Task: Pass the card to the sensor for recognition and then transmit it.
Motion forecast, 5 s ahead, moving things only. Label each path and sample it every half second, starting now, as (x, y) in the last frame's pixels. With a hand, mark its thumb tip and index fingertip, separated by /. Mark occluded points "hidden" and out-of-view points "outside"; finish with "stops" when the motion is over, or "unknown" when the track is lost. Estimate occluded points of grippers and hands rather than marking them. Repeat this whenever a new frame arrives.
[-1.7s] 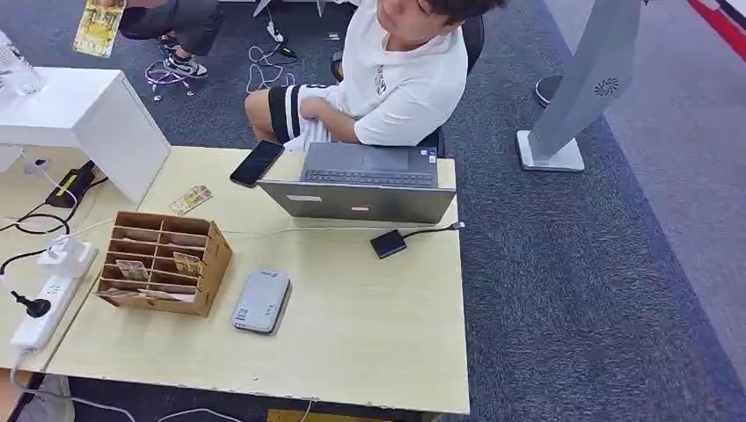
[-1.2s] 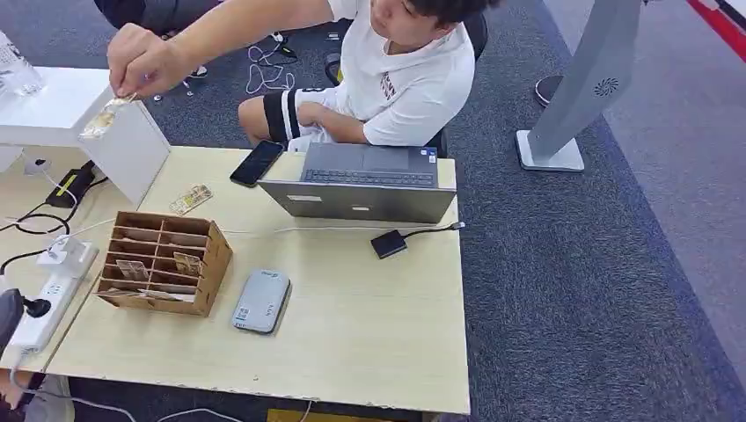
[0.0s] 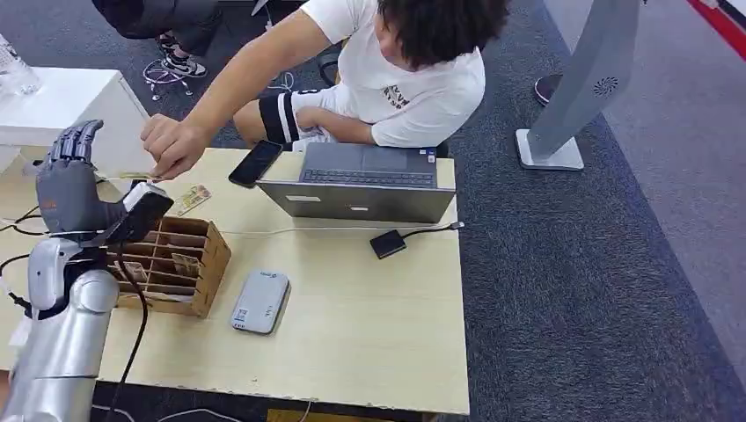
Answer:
yellow printed card: (131, 177) hidden hidden (227, 197) (248, 217) hidden hidden hidden hidden hidden hidden
robot hand: (135, 189)/(100, 122) (136, 168)/(118, 129) (138, 147)/(135, 135) (199, 187)/(200, 174) (245, 222)/(248, 210) (257, 250)/(261, 238) (253, 275)/(258, 263) (249, 288)/(255, 276) (247, 284)/(253, 272) (255, 286)/(262, 274) (262, 288)/(270, 275)
human hand on the left: (155, 176)/(152, 166) (230, 157)/(224, 152) (305, 139)/(296, 139) (315, 118)/(305, 119) (323, 103)/(311, 108) (324, 101)/(311, 108) (320, 107)/(310, 111) (319, 106)/(308, 109) (318, 95)/(304, 99) (311, 87)/(299, 90) (304, 79)/(294, 80)
human hand on the right: (305, 112)/(298, 121) (308, 111)/(301, 120) (310, 111)/(303, 119) (310, 106)/(303, 114) (316, 103)/(309, 113) (323, 105)/(316, 116) (328, 110)/(322, 122) stops

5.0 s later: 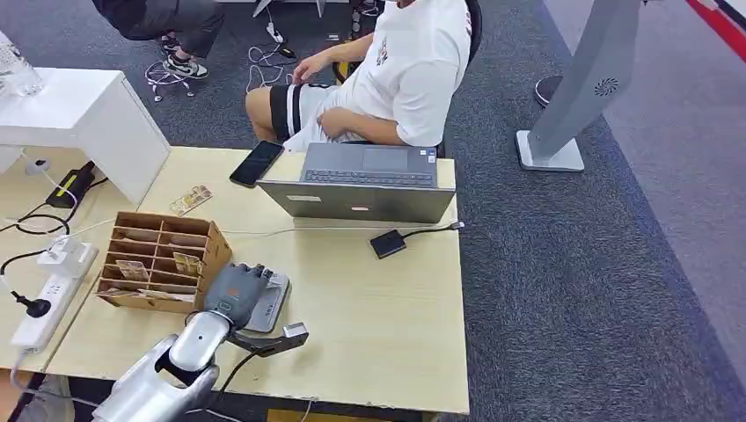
yellow printed card: hidden hidden (210, 190) (147, 79) (157, 82) (167, 123) (177, 165) (179, 174) stops
robot hand: (262, 288)/(270, 275) (252, 260)/(258, 248) (207, 196)/(210, 184) (140, 85)/(138, 71) (149, 93)/(146, 72) (161, 193)/(163, 153) (174, 294)/(181, 234) (169, 312)/(183, 246) (162, 306)/(177, 238) (158, 307)/(173, 240) (156, 314)/(170, 246)
human hand on the left: (304, 79)/(294, 80) (239, 53)/(222, 49) (212, 56)/(181, 54) (174, 94)/(138, 62) (156, 80)/(149, 72) (168, 115)/(159, 113) (181, 150)/(168, 154) (199, 154)/(185, 158) (272, 129)/(260, 132) (304, 118)/(293, 120) (304, 117)/(294, 120)
human hand on the right: (326, 112)/(319, 124) (325, 116)/(317, 127) (325, 119)/(317, 129) (329, 120)/(321, 131) (328, 120)/(319, 131) (310, 123)/(302, 134) (293, 126)/(285, 137) (257, 121)/(248, 131) (263, 120)/(253, 130) (269, 118)/(260, 128) (272, 117)/(263, 128)
bystander's hand: outside outside outside outside outside outside outside (190, 28)/(186, 37) (190, 40)/(185, 48) stops

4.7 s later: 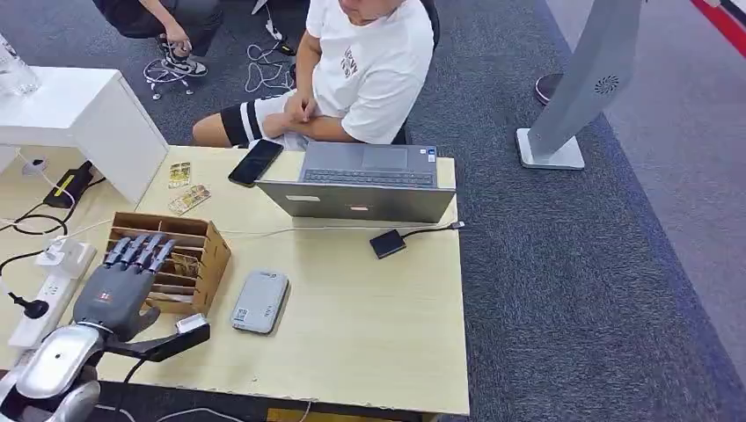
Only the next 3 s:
yellow patterned card: hidden hidden (129, 272) (143, 267) (165, 260) (183, 235) (176, 145)
robot hand: (157, 310)/(173, 242) (155, 316)/(169, 248) (148, 303)/(157, 273) (151, 288)/(157, 273) (162, 271)/(166, 257) (173, 241)/(170, 227) (163, 150)/(163, 135)
human hand on the left: (305, 117)/(295, 119) (303, 118)/(293, 120) (301, 118)/(291, 120) (275, 118)/(264, 120) (232, 119)/(221, 120) (198, 156)/(189, 170) (193, 148)/(171, 153)

